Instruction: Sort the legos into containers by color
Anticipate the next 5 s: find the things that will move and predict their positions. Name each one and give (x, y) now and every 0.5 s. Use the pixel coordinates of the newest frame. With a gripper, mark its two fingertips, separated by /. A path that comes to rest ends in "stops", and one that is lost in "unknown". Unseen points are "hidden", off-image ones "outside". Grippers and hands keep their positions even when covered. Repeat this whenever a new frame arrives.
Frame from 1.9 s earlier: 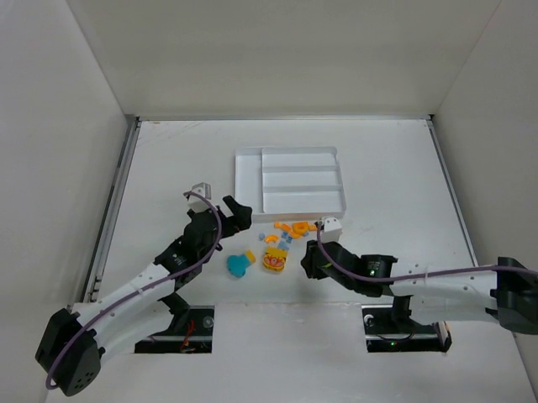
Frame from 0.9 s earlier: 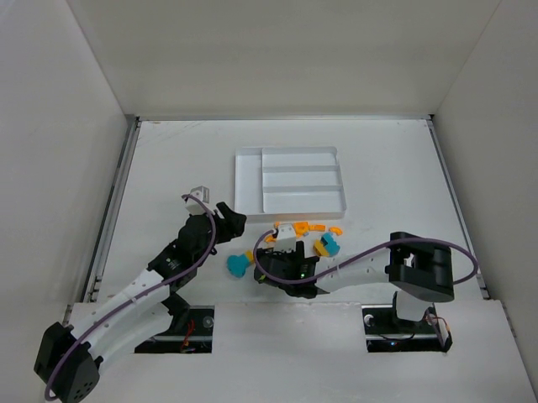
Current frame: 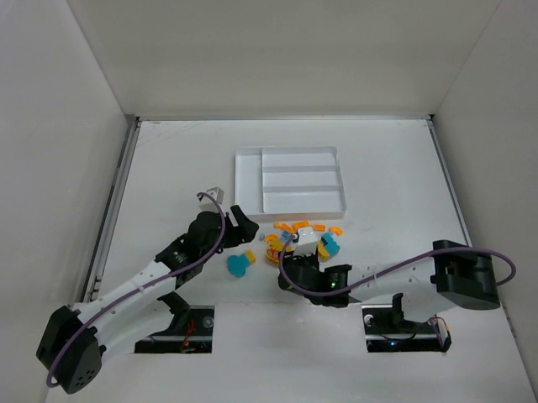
yellow rounded brick with red print: (275, 255) hidden hidden hidden (284, 257) (281, 254) (280, 253) (280, 252) (277, 248) (275, 245) (273, 244)
long yellow brick: (280, 246) hidden hidden hidden (274, 246) (269, 245) (268, 246) (269, 244) (269, 240) (269, 236) (269, 232)
robot's left gripper: (238, 229)/(257, 225) (241, 228)/(259, 226) (240, 228)/(258, 225) (240, 228)/(259, 225) (248, 231)/(266, 225) (257, 241)/(271, 234) (267, 245)/(276, 240) (271, 242)/(276, 239) (263, 231)/(268, 227) stops
robot's right gripper: (280, 264)/(298, 260) (261, 259)/(288, 255) (265, 248)/(292, 248) (275, 251)/(298, 250) (269, 252)/(290, 244) (261, 253)/(280, 241) (260, 252)/(277, 239) (260, 251)/(277, 238) (263, 249)/(283, 235) (264, 249)/(284, 236) (261, 249)/(279, 237)

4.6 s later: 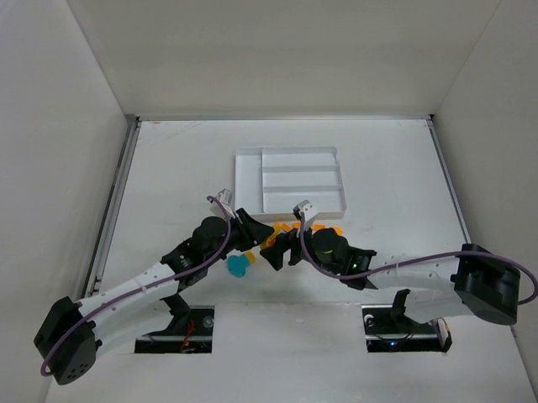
yellow rounded brick with red print: (274, 244) (273, 244) (273, 246) (281, 212) (288, 168) (290, 154) (294, 156) stops
long yellow brick: (269, 235) (269, 232) (266, 226) (257, 220) (253, 218) (252, 214) (258, 197) (270, 170) hidden hidden (274, 158)
robot's left gripper: (265, 230)/(272, 228) (265, 230)/(271, 228) (259, 224)/(265, 222) (246, 213)/(252, 210) (246, 218)/(252, 216) (242, 223)/(249, 220) (246, 215)/(253, 212) (263, 170)/(271, 167) (275, 156)/(283, 154) (277, 151)/(286, 149) (268, 158)/(284, 153)
robot's right gripper: (260, 250)/(279, 238) (261, 243)/(275, 234) (263, 244)/(277, 236) (278, 224)/(294, 219) (281, 158)/(297, 161) (282, 145)/(298, 149) (293, 153)/(314, 157) (322, 196)/(327, 197) (320, 195)/(328, 196) (319, 199)/(327, 200) (320, 201)/(327, 202)

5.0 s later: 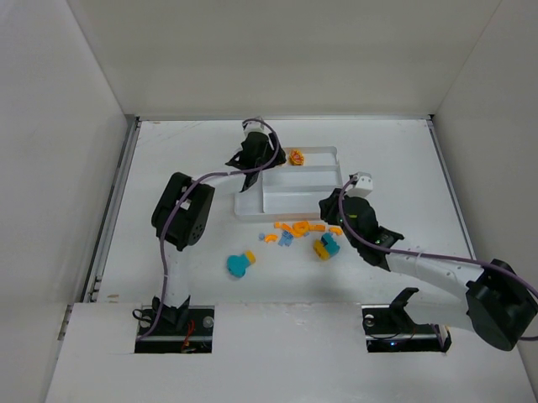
yellow curved brick: (321, 249) (321, 249) (321, 249) (319, 247) (312, 240) (300, 231) (296, 232) (292, 233) (285, 229) (275, 222) (274, 219)
long teal brick: (331, 243) (331, 243) (331, 243) (330, 242) (324, 238) (312, 231) (309, 232) (305, 233) (297, 229) (288, 220) (288, 216)
small square teal brick: (330, 250) (330, 250) (330, 250) (329, 249) (321, 244) (308, 238) (305, 239) (301, 240) (293, 235) (284, 227) (283, 224)
robot's left gripper: (268, 158)/(284, 153) (273, 174)/(284, 173) (282, 221)/(293, 222) (282, 243)/(295, 245) (284, 246)/(298, 246) (288, 243)/(300, 240) (284, 235)/(296, 232) (288, 232)/(295, 230) (283, 225)/(289, 223) (274, 219)/(277, 216) (277, 220)/(279, 216)
robot's right gripper: (320, 201)/(327, 202) (325, 227)/(347, 231) (325, 242)/(345, 247) (325, 240)/(336, 243) (320, 234)/(329, 237) (308, 226)/(314, 228) (304, 228)/(310, 230) (298, 230)/(304, 232) (295, 222)/(309, 227) (293, 221)/(303, 225) (283, 223)/(287, 225)

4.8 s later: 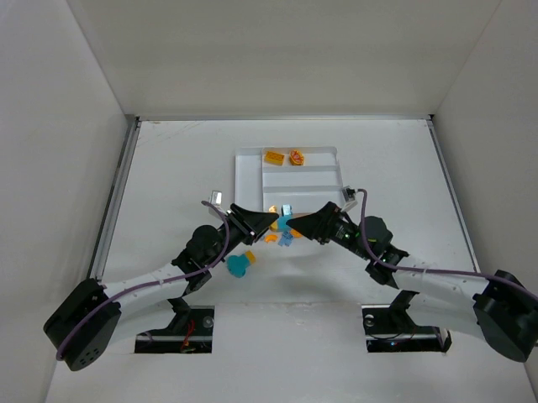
yellow curved brick: (273, 218) (275, 219) (276, 221) (281, 198) (306, 173) hidden hidden hidden (316, 158) stops
long teal brick: (287, 217) (289, 216) (291, 216) (322, 208) (338, 215) (344, 218) (344, 218) (338, 209) (326, 199) (307, 193) (297, 189)
small square teal brick: (282, 223) (284, 224) (286, 224) (315, 216) (332, 221) (337, 224) (337, 224) (331, 216) (318, 207) (300, 201) (290, 197)
robot's left gripper: (274, 218)/(276, 214) (277, 220)/(279, 216) (277, 221)/(279, 217) (276, 203)/(280, 200) (310, 167)/(317, 165) (318, 153)/(326, 153) (311, 152)/(325, 155) (297, 157)/(309, 157) (290, 205)/(300, 202) (289, 206)/(294, 199) (284, 197)/(288, 191)
robot's right gripper: (287, 222)/(294, 225) (282, 223)/(285, 225) (287, 221)/(289, 223) (316, 210)/(319, 212) (337, 214)/(343, 217) (337, 220)/(344, 224) (337, 220)/(344, 223) (336, 220)/(342, 223) (319, 200)/(323, 204) (299, 196)/(302, 200) (291, 191)/(291, 196)

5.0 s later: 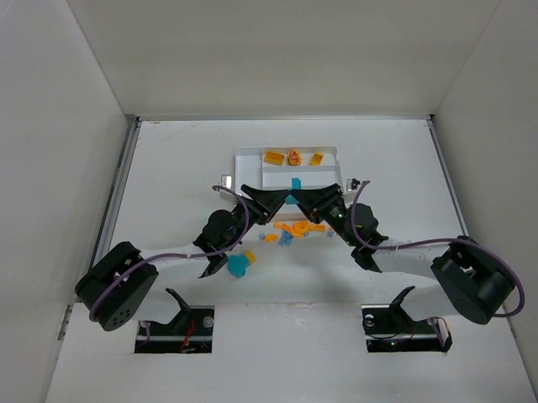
long teal brick: (297, 189) (295, 188) (293, 187) (293, 186) (293, 186) (306, 188) (311, 176) (310, 173) (308, 175) stops
small square teal brick: (290, 197) (288, 196) (286, 193) (285, 192) (286, 191) (262, 185) (269, 180) (278, 179) (284, 177) (289, 176) (289, 178)
robot's left gripper: (284, 197)/(288, 191) (279, 196)/(282, 189) (284, 199)/(286, 194) (283, 197)/(285, 193) (283, 196)/(285, 193) (254, 187)/(256, 183) (266, 186)/(272, 183) (280, 183)/(287, 181) (281, 184)/(289, 183) (285, 181)/(293, 179) (282, 179)/(293, 177)
robot's right gripper: (291, 191)/(292, 196) (292, 188)/(292, 193) (288, 189)/(288, 194) (288, 187)/(288, 194) (290, 187)/(290, 192) (304, 190)/(305, 194) (305, 173)/(311, 178) (312, 177)/(320, 181) (313, 171)/(322, 179) (322, 175)/(330, 181) (318, 199)/(328, 205)

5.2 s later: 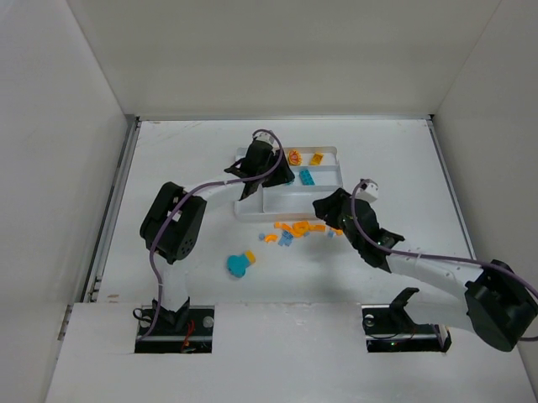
rounded teal piece with yellow brick: (240, 264) (240, 264) (240, 264) (239, 264) (237, 265) (235, 265) (235, 265) (237, 265) (244, 265) (259, 247) (268, 235)
robot's left gripper: (281, 179)/(293, 177) (272, 185)/(278, 184) (224, 220)/(233, 216) (214, 237)/(227, 229) (213, 246)/(226, 237) (212, 247)/(225, 239) (213, 245)/(226, 237) (214, 245)/(226, 237) (215, 239)/(221, 235) (231, 229)/(239, 223) (251, 236)/(261, 228)
robot's right gripper: (315, 202)/(325, 207) (289, 235)/(296, 235) (252, 261)/(273, 253) (237, 274)/(256, 257) (234, 279)/(250, 259) (238, 279)/(252, 256) (242, 271)/(252, 247) (244, 272)/(248, 259) (250, 273)/(254, 263) (268, 257)/(273, 249) (272, 246)/(279, 238)

